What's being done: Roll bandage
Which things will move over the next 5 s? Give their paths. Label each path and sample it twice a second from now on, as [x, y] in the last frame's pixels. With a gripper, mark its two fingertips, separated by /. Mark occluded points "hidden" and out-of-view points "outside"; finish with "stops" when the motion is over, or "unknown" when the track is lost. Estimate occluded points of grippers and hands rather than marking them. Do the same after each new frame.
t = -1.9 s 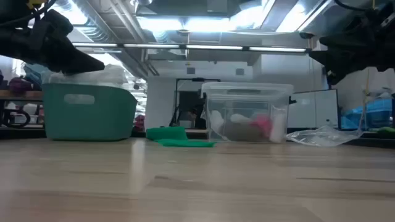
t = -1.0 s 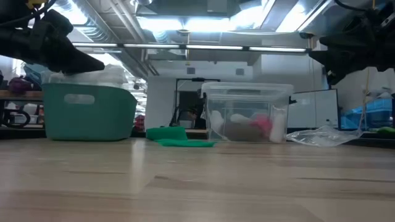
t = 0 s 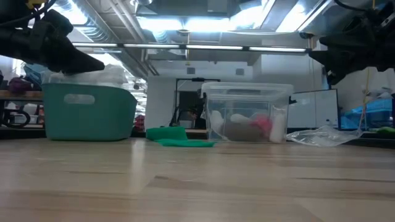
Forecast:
robot's left gripper: [103, 69]/[102, 68] [103, 69]/[102, 68] [103, 69]/[102, 68] [104, 67]/[103, 65] [106, 61]/[106, 58] [110, 49]/[109, 45] [112, 53]/[112, 49] [112, 53]/[112, 49] [112, 53]/[112, 49] [112, 53]/[112, 49] [111, 58]/[111, 55]
robot's right gripper: [319, 45]/[309, 58] [316, 46]/[307, 59] [312, 44]/[305, 59] [318, 8]/[309, 25] [293, 16]/[288, 33] [228, 31]/[228, 44] [189, 56]/[194, 64] [180, 83]/[189, 90] [175, 75]/[183, 82] [166, 60]/[175, 70] [170, 112]/[181, 115]

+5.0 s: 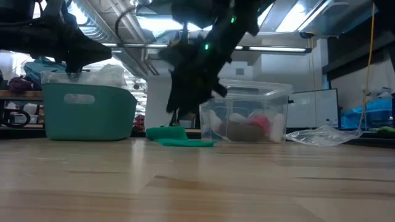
green bandage roll: [175, 137] [175, 137] [177, 138] [201, 142] [201, 142] [201, 142] [201, 142] [202, 142] [217, 144] [226, 144] [226, 144]
robot's right gripper: [170, 112]/[181, 115] [183, 133]/[190, 134] [199, 153]/[201, 153] [249, 167]/[249, 167] [234, 132]/[235, 132] [210, 102]/[211, 102] [201, 119]/[202, 120] [215, 150]/[216, 150] [253, 160]/[253, 160] [213, 115]/[214, 115] [199, 38]/[200, 39]

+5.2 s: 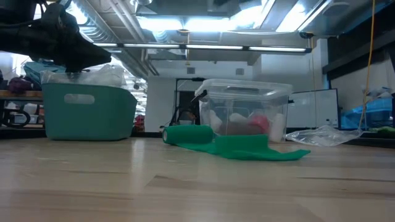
green bandage roll: [226, 144] [226, 144] [226, 144] [226, 144] [226, 144] [226, 144] [205, 143] [185, 142] [151, 122] [129, 87] [123, 48]
robot's left gripper: [111, 61]/[111, 58] [111, 61]/[110, 58] [111, 61]/[110, 58] [111, 61]/[110, 59] [111, 61]/[110, 59] [111, 61]/[110, 59] [111, 61]/[110, 59] [111, 62]/[110, 59] [111, 61]/[110, 59] [107, 56]/[106, 52] [103, 52]/[101, 48]
robot's right gripper: [218, 6]/[218, 6] [273, 35]/[274, 36] [258, 68]/[258, 69] [230, 82]/[237, 92] [206, 108]/[215, 118] [206, 117]/[216, 126] [185, 128]/[196, 138] [170, 129]/[171, 130] [152, 92]/[152, 92] [154, 36]/[154, 37] outside

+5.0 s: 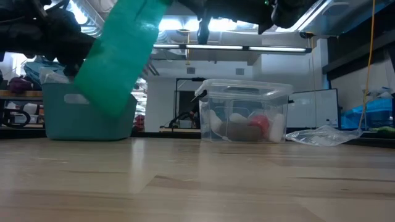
green bandage roll: [123, 48] [128, 38] [150, 28] [147, 29] [145, 28] [141, 28] [143, 28] [148, 27] [145, 27] [146, 27] [149, 29]
robot's left gripper: [103, 52]/[101, 48] [112, 40]/[107, 28] [115, 37]/[107, 25] [122, 39]/[115, 30] [118, 18]/[109, 7] [122, 37]/[117, 29] [122, 48]/[118, 42] [123, 61]/[120, 57] [123, 61]/[119, 55] [125, 61]/[124, 59] [126, 60]/[126, 60]

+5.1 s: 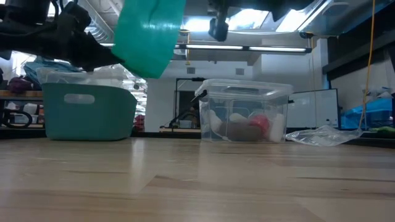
green bandage roll: [150, 30] [146, 35] [143, 39] [140, 43] [138, 47] [140, 55] [141, 48] [144, 15] [155, 21] stops
robot's left gripper: [126, 57]/[126, 57] [130, 20]/[130, 20] [129, 5]/[129, 5] outside [120, 25]/[116, 20] [112, 50]/[96, 29] [110, 59]/[93, 39] [116, 60]/[102, 42] [127, 55]/[118, 40] stops
robot's right gripper: outside [178, 6]/[178, 7] [169, 50]/[169, 50] [174, 67]/[174, 68] [171, 62]/[172, 62] [167, 46]/[167, 47] [166, 21]/[166, 22] outside outside outside outside

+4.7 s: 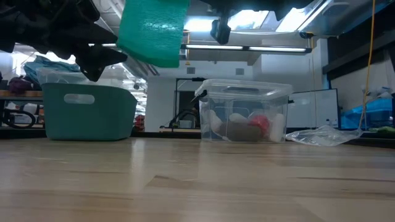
green bandage roll: [154, 20] [153, 19] [153, 20] [155, 14] [156, 8] [156, 10] [154, 23] [151, 37] [151, 43] [145, 35] [167, 67]
robot's left gripper: [126, 59]/[117, 44] [128, 52]/[119, 36] [131, 46]/[125, 37] [132, 56]/[132, 55] [138, 35]/[138, 35] outside outside [125, 19]/[121, 15] [118, 27]/[105, 15] [108, 51]/[96, 39] [109, 52]/[97, 40]
robot's right gripper: outside outside outside outside outside [180, 13]/[180, 13] [173, 37]/[174, 38] [173, 37]/[173, 37] [175, 40]/[175, 41] [171, 30]/[172, 31] [197, 54]/[197, 55]

